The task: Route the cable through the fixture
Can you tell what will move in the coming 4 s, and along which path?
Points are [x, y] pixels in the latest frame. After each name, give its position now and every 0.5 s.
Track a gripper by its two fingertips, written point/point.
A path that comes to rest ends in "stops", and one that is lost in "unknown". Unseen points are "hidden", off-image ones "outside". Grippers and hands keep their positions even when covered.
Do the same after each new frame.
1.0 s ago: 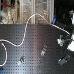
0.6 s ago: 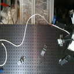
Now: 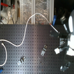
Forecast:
robot's right gripper: [64, 39]/[64, 38] [61, 42]/[61, 41] [59, 42]/[59, 42] [59, 43]/[59, 42] [58, 43]/[58, 42] [55, 43]/[55, 43] [54, 44]/[54, 43] [54, 43]/[54, 43] [54, 43]/[54, 42]

